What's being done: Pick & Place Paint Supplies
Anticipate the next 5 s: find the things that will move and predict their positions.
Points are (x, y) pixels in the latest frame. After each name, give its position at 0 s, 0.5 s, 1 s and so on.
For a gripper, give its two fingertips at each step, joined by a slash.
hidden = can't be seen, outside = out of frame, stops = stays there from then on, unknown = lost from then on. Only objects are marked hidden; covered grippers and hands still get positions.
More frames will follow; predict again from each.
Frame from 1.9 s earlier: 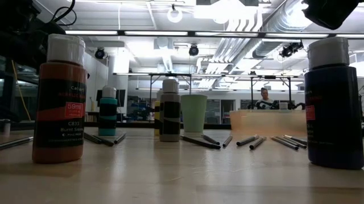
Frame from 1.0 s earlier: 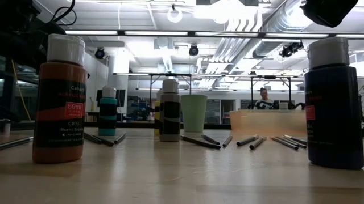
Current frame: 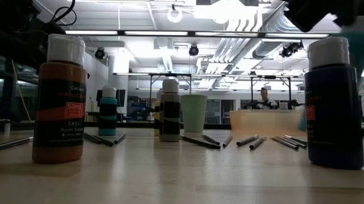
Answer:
large turquoise paint bottle: (330, 79) (283, 76) (262, 79) (262, 88) (265, 97) (257, 102) (254, 103) (252, 104) (249, 107) stops
robot's right gripper: (351, 24)/(363, 32) (299, 36)/(307, 44) (275, 51)/(281, 57) (271, 61)/(278, 64) (267, 75)/(274, 77) (256, 80)/(264, 81) (254, 80)/(261, 81) (251, 79)/(260, 82) (247, 80)/(256, 82) (248, 78)/(257, 80) (259, 60)/(265, 64)

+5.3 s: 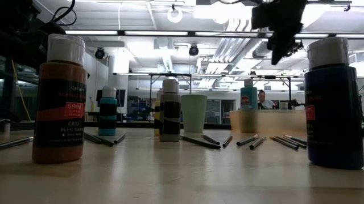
dark blue paint bottle: (333, 105) (333, 105) (333, 105) (333, 105) (333, 105) (332, 105) (331, 105) (320, 102) (291, 92) (270, 86) (279, 88)
robot's right gripper: (276, 59)/(274, 65) (335, 58)/(313, 69) outside/(297, 58) (362, 35)/(286, 61) (363, 46)/(304, 63) (348, 49)/(301, 62) (347, 47)/(302, 60) (340, 49)/(305, 59) (275, 61)/(266, 70) (269, 63)/(273, 67) (279, 73)/(286, 75)

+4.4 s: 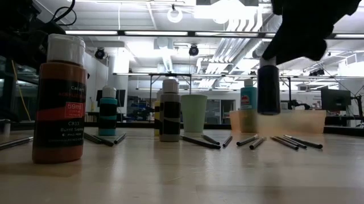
dark blue paint bottle: (268, 85) (277, 88) (286, 90) (294, 97) (302, 110) (308, 116) stops
robot's right gripper: (264, 60)/(267, 66) (279, 72)/(285, 74) (282, 72)/(289, 73) (292, 82)/(300, 81) (295, 95)/(303, 95) (305, 102)/(314, 101) (305, 104)/(318, 103) (300, 96)/(320, 96) (282, 81)/(296, 82) (279, 71)/(282, 73) (273, 66)/(274, 74)

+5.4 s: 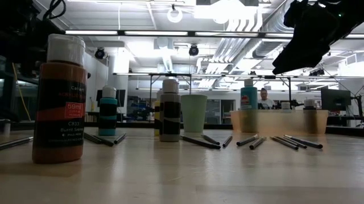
red paint bottle: hidden hidden hidden hidden hidden hidden hidden hidden hidden (118, 109) (137, 88)
robot's left gripper: (87, 70)/(86, 70) (93, 56)/(92, 56) (93, 53)/(93, 53) (93, 68)/(92, 65) (91, 91)/(92, 93) (98, 101)/(100, 107) (102, 109)/(108, 115) (104, 116)/(112, 121) (104, 120)/(111, 122) (112, 115)/(118, 116) (135, 94)/(140, 94)
robot's right gripper: (273, 66)/(274, 73) (273, 66)/(274, 73) (273, 66)/(274, 74) (273, 66)/(274, 74) (273, 66)/(274, 74) (273, 66)/(274, 74) (273, 67)/(274, 74) (273, 67)/(274, 74) (273, 67)/(274, 74) (273, 66)/(274, 74) (258, 45)/(261, 57)

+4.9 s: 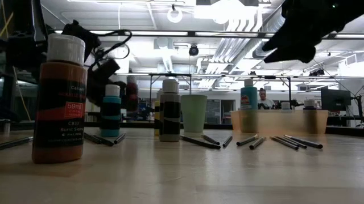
red paint bottle: (132, 94) (158, 65) (168, 52) (174, 42) (181, 33) (199, 36) (221, 42) (242, 48) (263, 70) (284, 92) (291, 105)
robot's left gripper: (132, 99)/(136, 100) (158, 70)/(162, 68) (182, 39)/(184, 36) (183, 35)/(186, 32) (183, 35)/(186, 32) (182, 38)/(184, 35) (177, 44)/(180, 42) (166, 40)/(169, 39) (159, 38)/(162, 37) stops
robot's right gripper: (262, 51)/(264, 61) (240, 25)/(243, 39) (212, 8)/(217, 22) (186, 3)/(192, 14) (175, 8)/(182, 18) (177, 12)/(180, 17) (192, 27)/(197, 31) (238, 37)/(244, 38) (266, 59)/(273, 59) (283, 79)/(290, 80) (288, 92)/(296, 93)

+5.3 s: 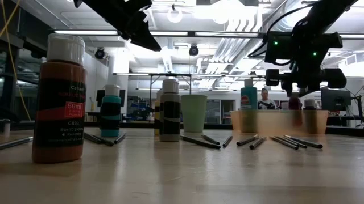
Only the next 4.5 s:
robot's left gripper: (157, 41)/(160, 40) (157, 41)/(160, 40) (157, 41)/(160, 40) (157, 39)/(160, 39) (138, 40)/(143, 41) (119, 66)/(124, 66) (104, 74)/(111, 72) (93, 97)/(100, 96) (94, 108)/(101, 108) (95, 119)/(102, 121)
robot's right gripper: (290, 95)/(298, 95) (290, 101)/(299, 101) (289, 106)/(300, 106) (285, 100)/(301, 101) (270, 76)/(283, 81) (243, 49)/(252, 57) (242, 48)/(250, 57) (241, 48)/(250, 57) (240, 45)/(248, 54) (240, 45)/(248, 53)

